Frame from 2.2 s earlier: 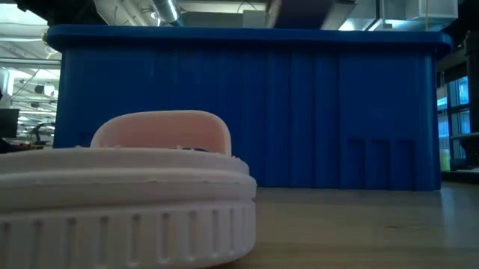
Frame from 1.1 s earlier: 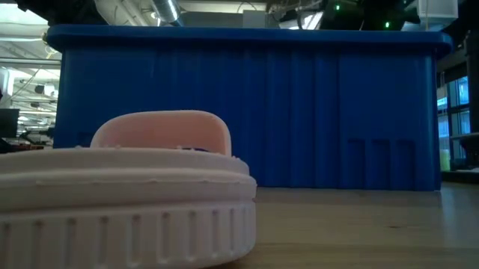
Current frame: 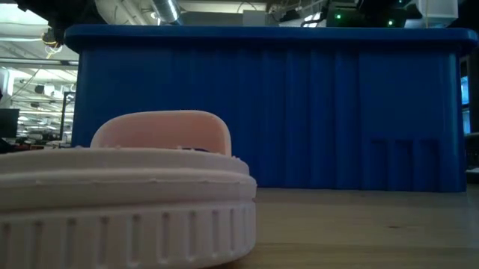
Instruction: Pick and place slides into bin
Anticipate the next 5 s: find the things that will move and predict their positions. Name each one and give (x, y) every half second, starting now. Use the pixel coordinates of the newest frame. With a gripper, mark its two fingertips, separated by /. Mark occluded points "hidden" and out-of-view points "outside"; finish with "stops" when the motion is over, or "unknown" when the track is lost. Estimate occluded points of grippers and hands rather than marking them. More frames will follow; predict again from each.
pink slide sandal: (127, 191) (127, 191) (127, 191) (127, 191) (127, 191) (127, 191) (127, 191) (139, 190) (181, 178) (187, 120) (137, 26)
right gripper: (348, 120)/(382, 120) (348, 120)/(382, 120) (346, 107)/(376, 107) (333, 64)/(353, 62) (320, 30)/(333, 27) outside outside (196, 104)/(208, 103) (196, 133)/(207, 141) (212, 116)/(220, 123) outside

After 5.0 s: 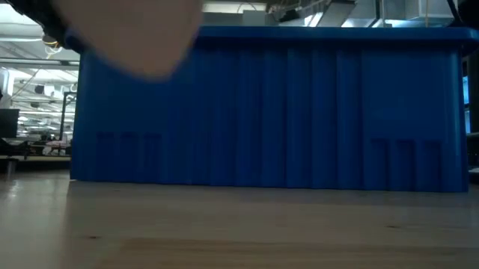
pink slide sandal: (131, 28) (215, 7) (269, 16) (274, 27) hidden hidden hidden hidden hidden hidden hidden
right gripper: outside outside outside (275, 36)/(286, 39) (286, 69)/(301, 71) (297, 102)/(315, 102) (306, 107)/(328, 107) (315, 106)/(341, 106) (324, 105)/(353, 105) (327, 95)/(354, 95) (329, 83)/(352, 83)

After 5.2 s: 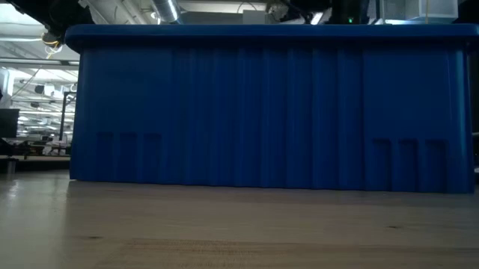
right gripper: (329, 78)/(352, 78) (333, 43)/(351, 42) (344, 20)/(360, 19) (370, 34)/(389, 37) outside outside outside outside outside outside outside

